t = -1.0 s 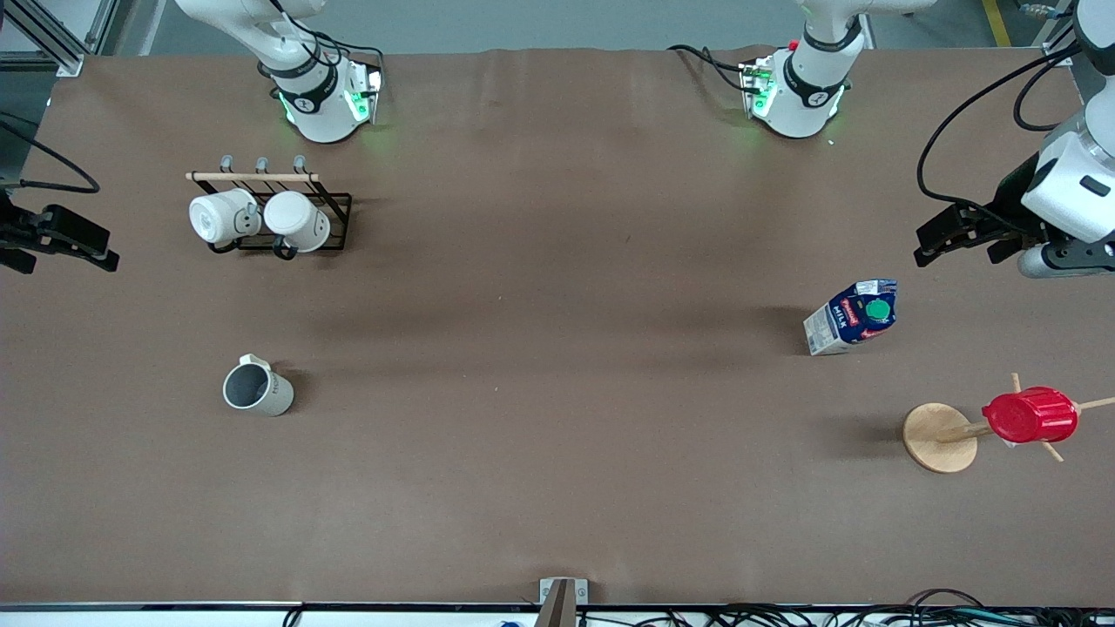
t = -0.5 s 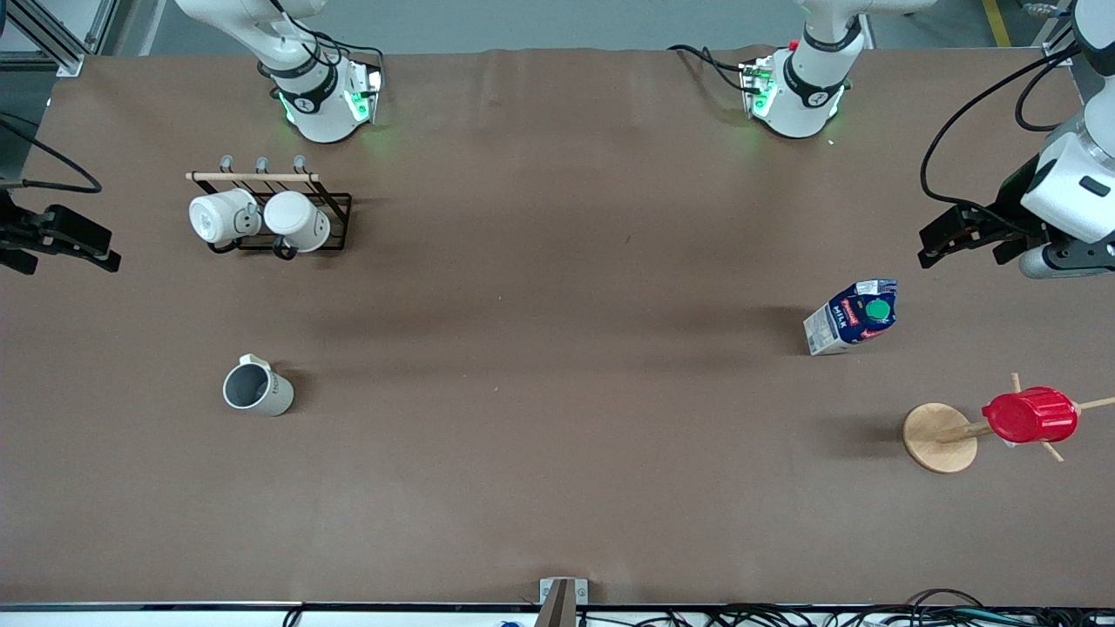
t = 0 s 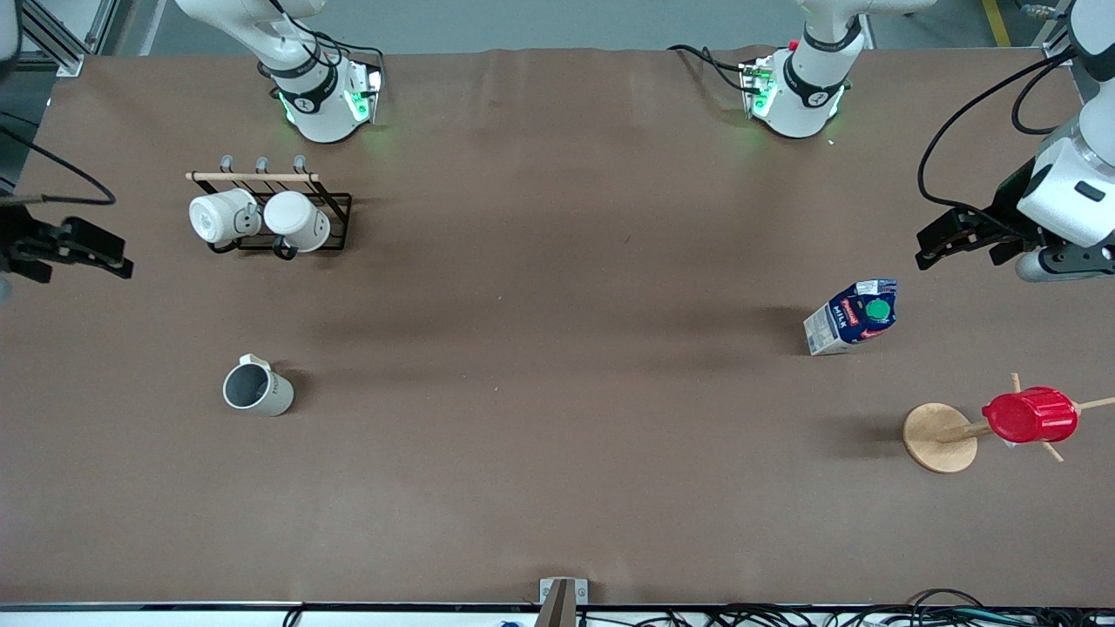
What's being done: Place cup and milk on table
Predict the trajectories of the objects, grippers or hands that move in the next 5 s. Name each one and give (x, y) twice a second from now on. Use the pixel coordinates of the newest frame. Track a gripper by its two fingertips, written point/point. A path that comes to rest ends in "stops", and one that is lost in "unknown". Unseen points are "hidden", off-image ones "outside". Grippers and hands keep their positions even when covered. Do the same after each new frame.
grey mug: (258, 387) (258, 387) (258, 387) (260, 387) (265, 387) (282, 376) (363, 352) (467, 333) (528, 321) (547, 310) (550, 305)
blue and white milk carton: (850, 317) (850, 317) (850, 317) (850, 317) (850, 317) (850, 317) (854, 322) (844, 333) (794, 338) (706, 323) (638, 312)
robot's left gripper: (922, 265)/(990, 260) (890, 294)/(952, 289) (867, 311)/(922, 305) (855, 323)/(906, 316) (843, 319)/(892, 313) (846, 320)/(891, 314) (868, 324)/(887, 321) (888, 335)/(907, 333) (812, 334)/(833, 335) (717, 315)/(737, 316) (638, 303)/(657, 304)
robot's right gripper: (55, 277)/(130, 272) (146, 364)/(206, 354) (181, 399)/(234, 384) (209, 405)/(256, 390) (232, 401)/(249, 396) (247, 386)/(249, 385) (332, 360)/(334, 359) (456, 336)/(459, 336) (508, 324)/(510, 324) (526, 313)/(528, 313) (525, 311)/(536, 310)

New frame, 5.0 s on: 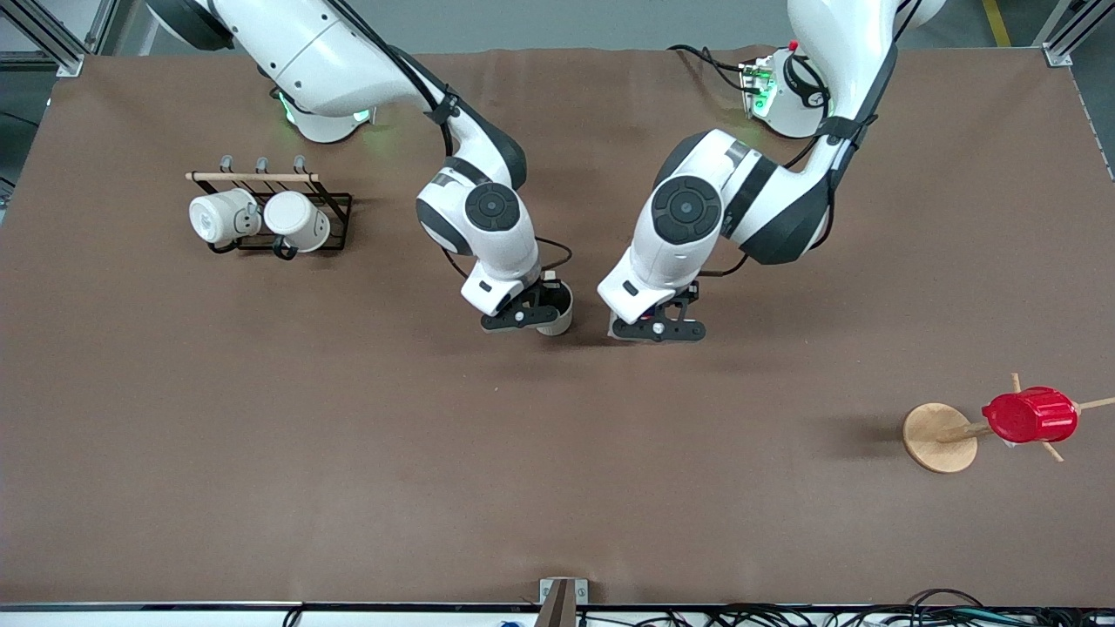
blue and white milk carton: (634, 312) hidden hidden hidden hidden (610, 307) stops
robot's left gripper: (636, 303)/(655, 304) (616, 304)/(634, 304) (603, 304)/(622, 305) (600, 308)/(618, 308) (586, 312)/(634, 313) (643, 293)/(704, 291) (768, 305)/(832, 304) (857, 282)/(925, 280) (886, 259)/(954, 258) (896, 264)/(964, 263) (903, 264)/(973, 263)
robot's right gripper: (523, 312)/(537, 310) (493, 317)/(540, 312) (336, 319)/(398, 320) (128, 261)/(198, 273) (44, 231)/(115, 241) stops

